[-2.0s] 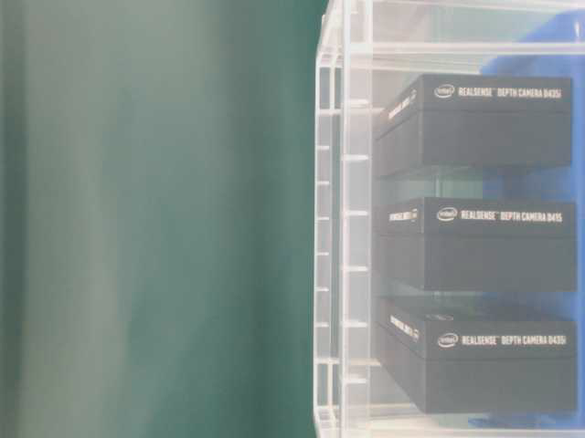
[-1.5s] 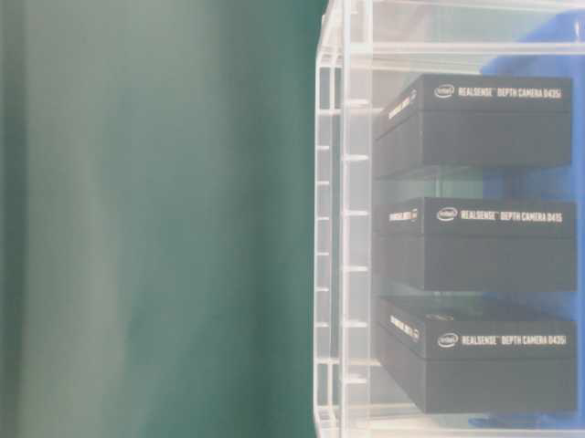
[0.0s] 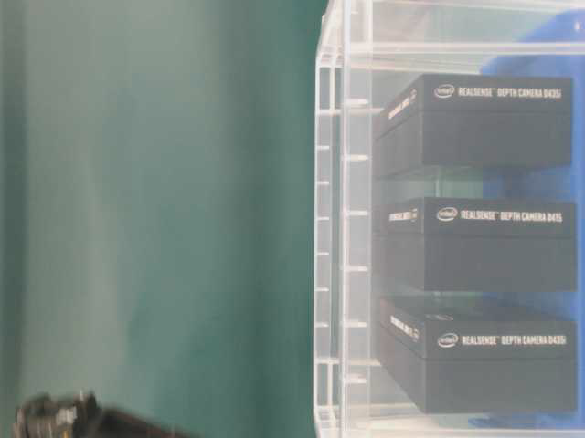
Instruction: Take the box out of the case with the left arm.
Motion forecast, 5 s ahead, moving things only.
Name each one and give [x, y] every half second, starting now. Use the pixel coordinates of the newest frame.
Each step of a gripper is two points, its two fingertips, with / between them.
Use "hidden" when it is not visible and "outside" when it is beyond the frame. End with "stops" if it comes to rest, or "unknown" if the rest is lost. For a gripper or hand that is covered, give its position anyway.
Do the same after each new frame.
robot's left gripper: outside [223, 404]/[205, 300] [225, 344]/[204, 240] [235, 291]/[216, 186] [259, 262]/[242, 156] [259, 264]/[244, 158] [259, 265]/[243, 159] [264, 268]/[250, 162] [306, 272]/[297, 166] [356, 285]/[351, 178] [392, 295]/[388, 190]

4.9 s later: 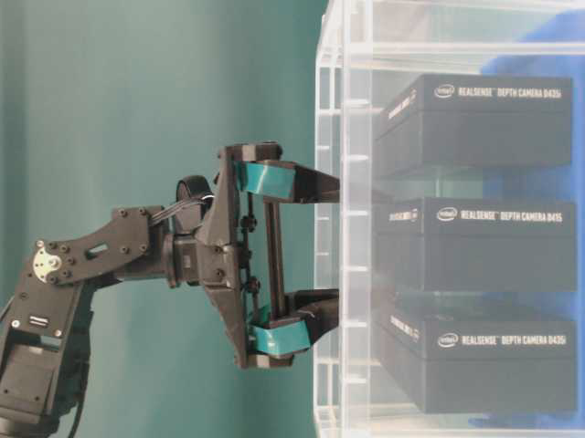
black RealSense D415 box: [464, 245] [464, 245] [464, 247] [438, 254] [390, 255] [283, 229] [218, 227] [204, 233] [206, 233] [209, 232] [204, 235]
robot's left gripper: [389, 296]/[386, 190] [421, 298]/[416, 193] [437, 299]/[433, 198] [426, 262]/[421, 195] [360, 288]/[358, 219] [253, 256]/[244, 187] [181, 263]/[170, 194] [181, 266]/[171, 197] [181, 266]/[170, 197] [182, 266]/[171, 197] [178, 265]/[167, 192]

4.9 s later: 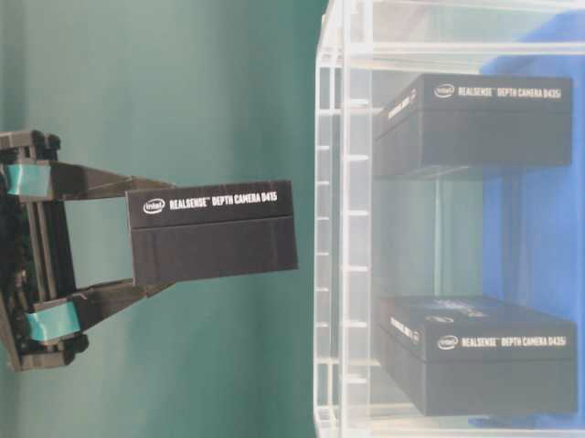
black RealSense D415 box: [211, 232] [176, 246] [143, 274] [170, 322] [358, 364] [552, 369] [570, 325] [571, 274] [576, 246] stops
robot's left gripper: [180, 266]/[169, 195] [162, 276]/[150, 189] [109, 318]/[91, 197] [80, 353]/[57, 210] [277, 395]/[267, 247] [570, 421]/[556, 266] outside outside outside [484, 353]/[435, 141] [295, 336]/[253, 138]

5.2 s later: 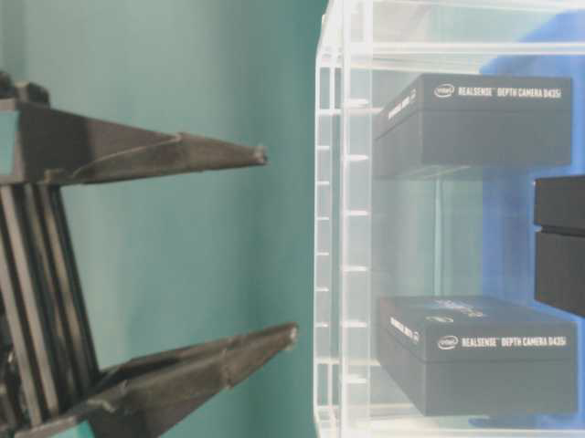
robot's left gripper: [286, 342]/[243, 144] outside/[185, 396] outside outside outside outside outside outside [243, 425]/[224, 320] [244, 397]/[225, 293] [251, 404]/[235, 300]

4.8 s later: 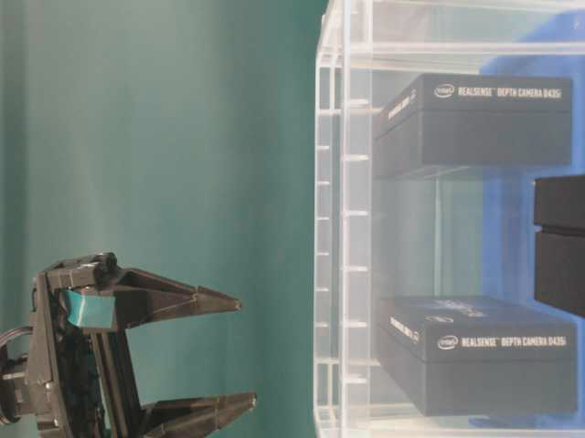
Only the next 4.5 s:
robot's left gripper: [246, 399]/[228, 295] [254, 404]/[239, 300] [257, 404]/[241, 300] [281, 394]/[268, 291] [325, 394]/[313, 293] [384, 392]/[378, 291] [406, 385]/[402, 287] [412, 391]/[408, 294] [411, 367]/[407, 304] [411, 368]/[407, 304]

